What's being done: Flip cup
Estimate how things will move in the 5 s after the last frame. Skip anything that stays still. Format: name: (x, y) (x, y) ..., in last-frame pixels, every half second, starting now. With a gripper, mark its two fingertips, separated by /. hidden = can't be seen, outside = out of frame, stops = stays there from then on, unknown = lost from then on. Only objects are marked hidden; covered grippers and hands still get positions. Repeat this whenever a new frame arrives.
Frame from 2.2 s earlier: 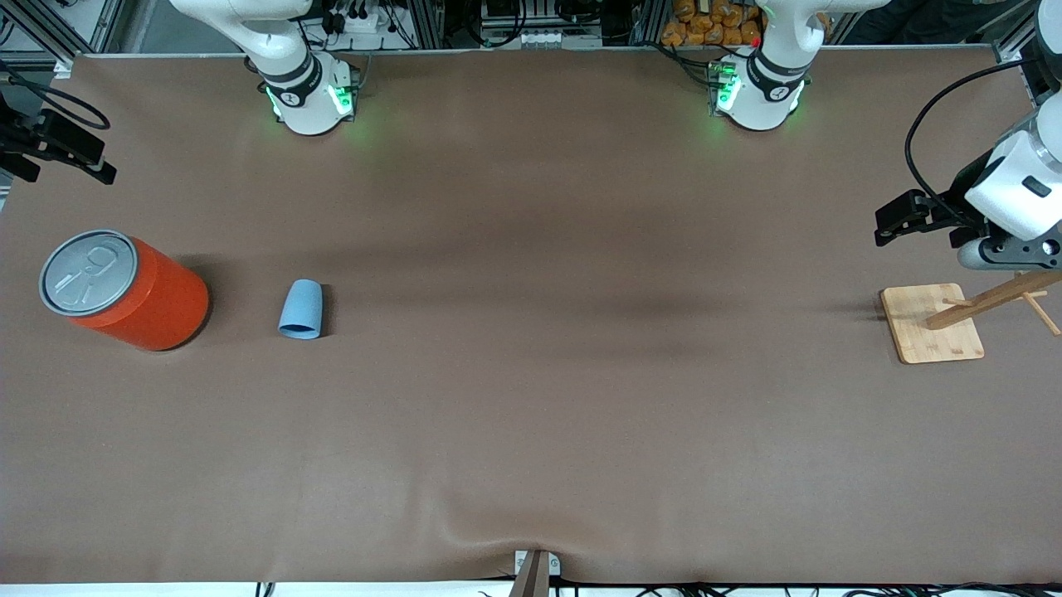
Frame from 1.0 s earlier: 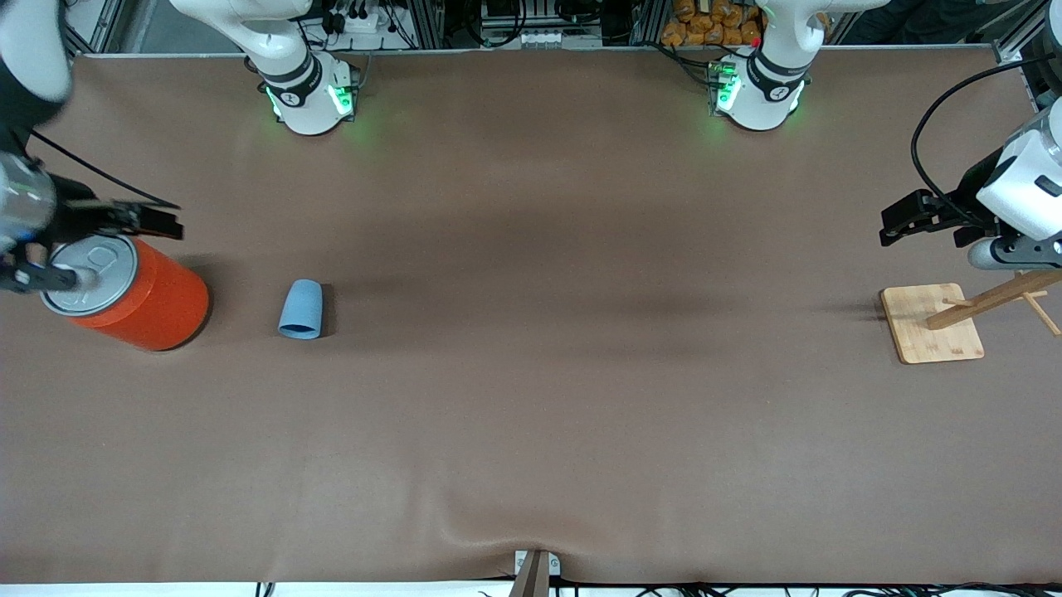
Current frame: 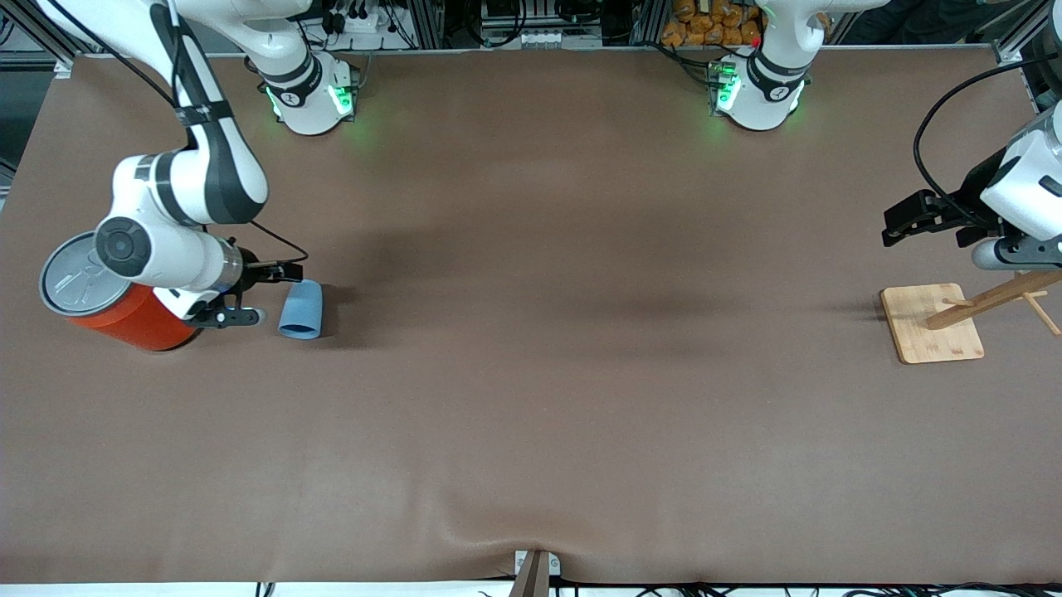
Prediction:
blue cup: (300, 310) (300, 310) (304, 311) (358, 313) (446, 315) (501, 313) (539, 310) (561, 308) (562, 308) (563, 314) (563, 324)
robot's left gripper: (887, 241)/(955, 241) (888, 241)/(956, 241) (892, 242)/(960, 241) (893, 242)/(961, 241) (893, 242)/(961, 241) (893, 242)/(961, 241) (893, 243)/(961, 242) (886, 282)/(949, 279) (845, 335)/(900, 333) (766, 330)/(810, 328) (666, 343)/(701, 331)
robot's right gripper: (250, 278)/(296, 277) (271, 292)/(314, 288) (281, 308)/(322, 302) (301, 314)/(335, 306) (395, 324)/(431, 304) (529, 321)/(545, 286) (557, 322)/(556, 288) (561, 325)/(559, 294) (564, 328)/(562, 289) (564, 332)/(563, 293) (563, 318)/(563, 276)

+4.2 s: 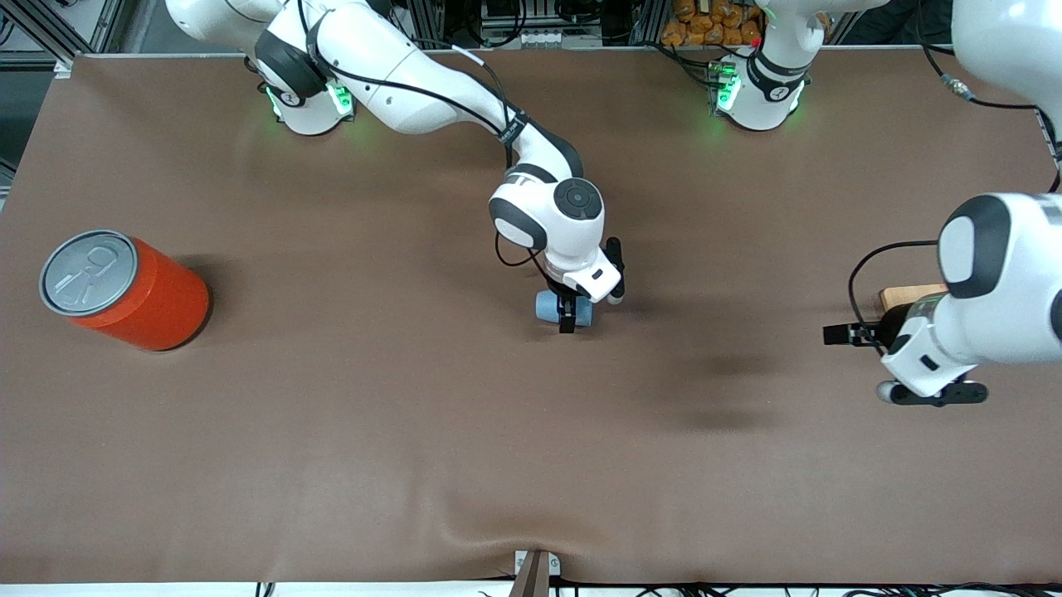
blue cup: (563, 308) (563, 318) (563, 328) (561, 336) (558, 341) (558, 335) (595, 338) (692, 361) hidden hidden (682, 347)
robot's left gripper: (827, 338)/(881, 336) (724, 331)/(762, 326) (636, 350)/(669, 336) (578, 351)/(612, 337) (550, 349)/(584, 336) (551, 348)/(573, 337) (568, 351)/(573, 349) (673, 366)/(676, 365) (729, 384)/(731, 383) (674, 358)/(677, 356) (687, 373)/(721, 357)
robot's right gripper: (564, 329)/(562, 290) (566, 332)/(565, 293) (548, 316)/(552, 272) (398, 399)/(431, 348) (196, 372)/(251, 324) (100, 290)/(164, 274) (92, 201)/(153, 207) (82, 196)/(144, 205) (50, 189)/(118, 195) stops

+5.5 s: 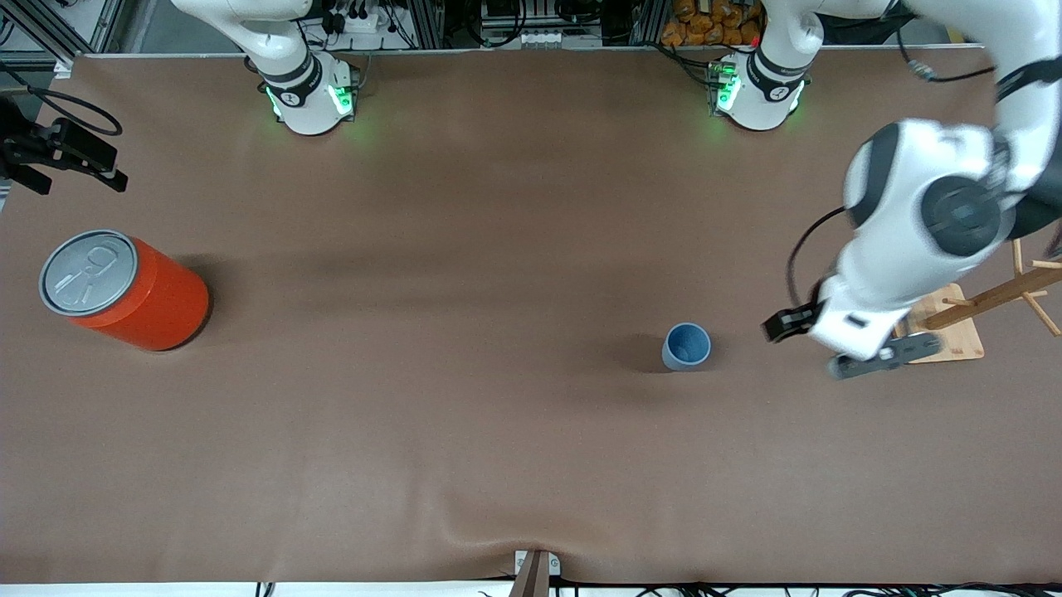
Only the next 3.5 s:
robot's left gripper: (777, 337)/(833, 321) (876, 274)/(943, 266) (862, 225)/(932, 227) (877, 202)/(951, 207) (877, 197)/(949, 197) (870, 195)/(939, 196) stops

